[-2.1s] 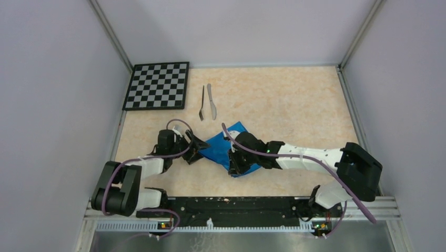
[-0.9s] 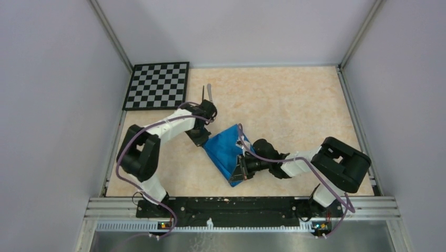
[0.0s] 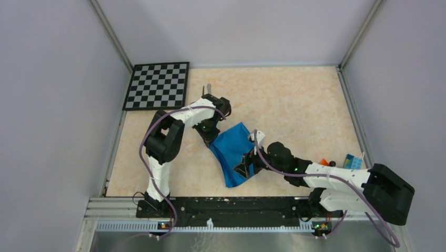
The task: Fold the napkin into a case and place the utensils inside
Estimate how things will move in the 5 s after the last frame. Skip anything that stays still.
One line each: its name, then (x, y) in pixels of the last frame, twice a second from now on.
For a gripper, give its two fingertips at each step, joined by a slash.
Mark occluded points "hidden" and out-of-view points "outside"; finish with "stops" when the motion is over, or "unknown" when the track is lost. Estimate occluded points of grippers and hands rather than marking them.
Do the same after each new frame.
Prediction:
blue cloth napkin: (235, 153) (235, 153) (240, 155) (241, 155) (245, 153) (244, 155) (248, 153) (251, 152) stops
robot's left gripper: (207, 146)/(207, 146) (205, 147)/(205, 147) (208, 149)/(208, 149) (208, 150)/(208, 150) (205, 147)/(214, 142) (203, 133)/(221, 126) (210, 145)/(225, 140) (216, 148)/(226, 144) (214, 150)/(216, 148) (224, 144)/(226, 143) (229, 140)/(230, 140)
robot's right gripper: (233, 168)/(243, 158) (219, 165)/(229, 153) (209, 168)/(219, 156) (222, 158)/(224, 157) (224, 159)/(224, 159) (230, 159)/(230, 159) (240, 157)/(240, 157) (240, 154)/(240, 154) stops

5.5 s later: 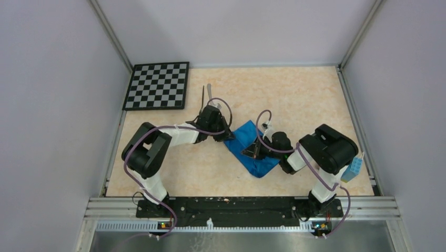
robot's left gripper: (234, 137)/(235, 137) (236, 137)/(236, 137) (236, 137)/(236, 137) (236, 137)/(236, 137) (238, 139)/(238, 139) (238, 140)/(243, 139) (232, 130)/(239, 129) (219, 147)/(224, 145) (220, 149)/(224, 147) (221, 147)/(225, 145) (227, 145)/(230, 143)
robot's right gripper: (241, 151)/(241, 151) (238, 149)/(243, 149) (247, 162)/(260, 158) (261, 160)/(261, 160) (266, 167)/(266, 167) (259, 155)/(270, 155) (242, 140)/(250, 138) (237, 136)/(242, 136) (237, 135)/(237, 135) (239, 130)/(239, 130) (244, 129)/(244, 129)

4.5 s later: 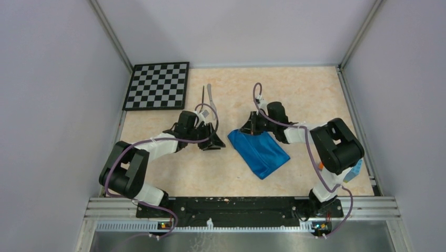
robot's left gripper: (221, 147)/(225, 145) (228, 145)/(231, 143) (237, 134)/(239, 133) stops
robot's right gripper: (239, 130)/(239, 130) (244, 130)/(244, 130) (246, 130)/(246, 130) (246, 130)/(246, 130) (251, 134)/(260, 134) (262, 160)/(271, 162) (266, 167)/(268, 167) (274, 162)/(274, 162) (268, 148)/(276, 149) (240, 151)/(244, 151) (249, 166)/(253, 167)

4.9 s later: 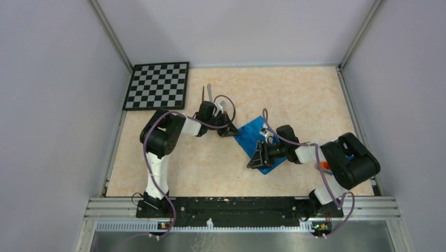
blue cloth napkin: (262, 145) (261, 143) (259, 144) (253, 155) (252, 160) (255, 156) (252, 153) stops
robot's left gripper: (240, 133)/(240, 133) (240, 133)/(240, 133) (237, 126)/(242, 124) (221, 139)/(230, 137) (232, 164)/(240, 164) (238, 160)/(244, 160) (236, 158)/(249, 160) (259, 176)/(272, 179) (259, 176)/(262, 177) stops
robot's right gripper: (247, 166)/(251, 166) (260, 170)/(266, 172) (262, 153)/(264, 154) (236, 172)/(239, 172) (263, 149)/(274, 152) (264, 164)/(271, 166) (266, 154)/(279, 159) (291, 145)/(303, 155) (286, 146)/(299, 155) (265, 151)/(273, 158) (262, 152)/(268, 159)

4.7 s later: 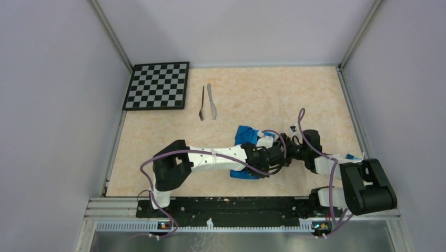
robot's left gripper: (261, 174)/(261, 174) (260, 174)/(260, 174) (260, 174)/(260, 174) (261, 175)/(261, 175) (261, 177)/(261, 177) (262, 178)/(262, 178) (257, 166)/(261, 166) (248, 146)/(248, 146) (254, 143)/(254, 143) (248, 147)/(252, 146) (241, 147)/(243, 147)
robot's right gripper: (261, 153)/(268, 159) (263, 157)/(270, 163) (263, 160)/(268, 169) (262, 155)/(267, 165) (264, 149)/(267, 153) (268, 146)/(269, 147) (268, 143)/(268, 143) (267, 142)/(267, 142) (256, 135)/(256, 135) stops

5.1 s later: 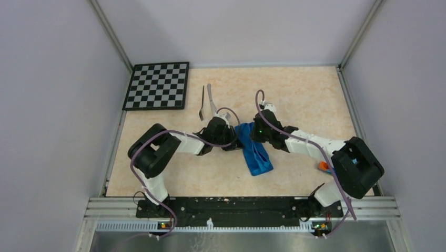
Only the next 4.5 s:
robot's left gripper: (243, 147)/(244, 146) (244, 147)/(244, 147) (241, 147)/(243, 147) (239, 151)/(249, 150) (243, 150)/(245, 149) (244, 150)/(245, 150) (244, 150)/(245, 150) (244, 150)/(245, 150) (234, 149)/(246, 147) (237, 127)/(241, 127)
robot's right gripper: (250, 135)/(251, 135) (245, 139)/(245, 139) (243, 140)/(243, 140) (243, 140)/(244, 140) (241, 140)/(245, 141) (245, 130)/(256, 132) (249, 131)/(256, 133) (250, 132)/(254, 133) stops

